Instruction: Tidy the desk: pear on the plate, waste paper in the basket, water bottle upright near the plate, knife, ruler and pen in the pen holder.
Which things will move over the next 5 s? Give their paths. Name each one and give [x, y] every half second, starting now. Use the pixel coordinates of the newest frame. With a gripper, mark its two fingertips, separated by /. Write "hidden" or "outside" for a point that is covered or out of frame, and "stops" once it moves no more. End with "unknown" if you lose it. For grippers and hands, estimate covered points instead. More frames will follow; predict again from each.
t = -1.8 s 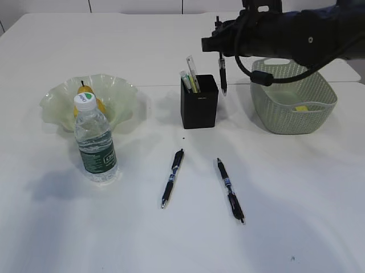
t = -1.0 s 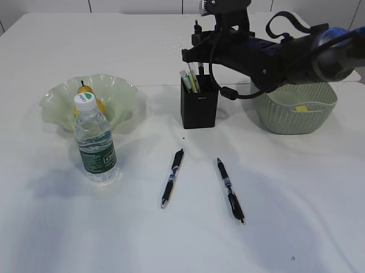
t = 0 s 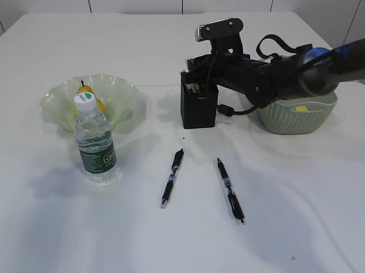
robot's right gripper: [191, 65]/[204, 61] [207, 45]/[222, 41] [237, 49]/[255, 46] [213, 77]/[234, 81] [165, 97]/[187, 104] [158, 123]/[178, 129] [159, 141]/[178, 146] [164, 159]/[182, 163] [172, 155]/[189, 159] stops

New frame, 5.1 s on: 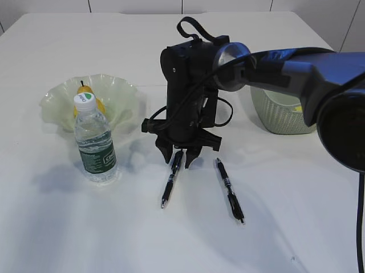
black pen: [172, 178] [172, 178] [172, 178] [173, 179] [172, 175] [172, 156] [212, 166] [237, 142] [239, 103] [214, 62] [201, 53]
robot's right gripper: [169, 159]/[186, 163] [170, 164]/[187, 168] [171, 164]/[186, 168] [175, 166]/[182, 168] [174, 164]/[180, 165] [164, 138]/[170, 139] [213, 157]/[218, 156] [249, 155]/[254, 154] [235, 91]/[240, 90] [203, 40]/[207, 39] [200, 28]/[204, 27]

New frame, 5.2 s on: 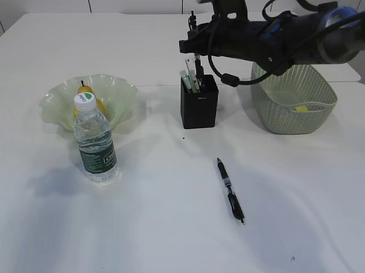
black pen: [197, 55] [194, 81] [192, 96] stops
robot's right gripper: [193, 38]/[197, 37] [190, 61]/[193, 60] [185, 64]/[195, 60] [206, 44]/[218, 41] [232, 64]/[245, 59] [238, 121]/[253, 118] [238, 132]/[262, 127] [227, 140]/[251, 134] [241, 187]/[265, 178] [233, 195]/[258, 189] [228, 205]/[252, 200]

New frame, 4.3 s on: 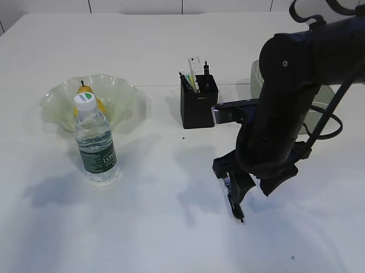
black pen: [230, 191] [230, 191] [230, 191] [230, 191] [230, 191] [231, 191] [231, 185] [238, 150] [220, 99] [196, 45] [195, 43]
robot's right gripper: [237, 199]/[262, 192] [230, 206]/[255, 200] [228, 211]/[252, 206] [226, 213]/[250, 209] [227, 215]/[250, 211] [232, 215]/[245, 213] [238, 214]/[245, 211] [255, 174]/[261, 169] [243, 114]/[247, 108] [225, 76]/[229, 70] [225, 76]/[229, 70]

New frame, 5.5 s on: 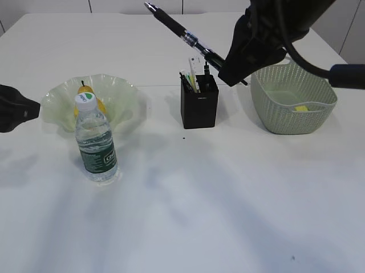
black pen: [196, 44] [197, 45] [197, 47] [197, 46] [199, 45] [200, 45] [201, 45] [198, 46] [192, 47] [189, 48] [187, 50]
robot's left gripper: [6, 105]/[34, 109] [25, 73]/[52, 82] [70, 34]/[95, 59] [114, 38]/[133, 71] [138, 16]/[150, 56] [155, 37]/[157, 75] [187, 31]/[184, 67] [185, 31]/[180, 66] [188, 6]/[182, 42] [191, 25]/[182, 53] [186, 33]/[181, 48]
robot's right gripper: [227, 76]/[231, 70] [227, 78]/[230, 72] [227, 78]/[231, 72] [227, 78]/[231, 72] [226, 77]/[231, 72] [225, 77]/[231, 73] [223, 77]/[229, 73] [217, 77]/[224, 74] [206, 76]/[213, 74] stops

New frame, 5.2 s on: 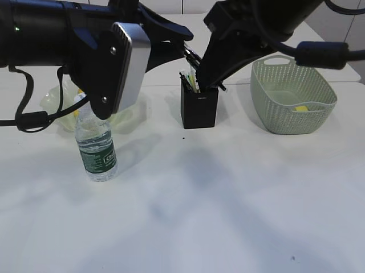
black pen: [186, 51] [184, 51] [186, 44] [185, 33] [180, 19] hidden [166, 0] [193, 3] [202, 23] [207, 35] [210, 46]
robot's left gripper: [185, 35]/[181, 46] [181, 39]/[179, 44] [179, 37]/[178, 43] [176, 25]/[176, 31] [165, 11]/[167, 17] [156, 1]/[159, 4] outside [202, 0]/[206, 1] [207, 20]/[210, 21] [212, 32]/[215, 33] [213, 47]/[216, 48]
robot's right gripper: [204, 75]/[211, 74] [204, 75]/[211, 73] [206, 75]/[215, 72] [217, 67]/[239, 56] [240, 57]/[262, 43] [259, 59]/[283, 44] [280, 117]/[303, 101] stops

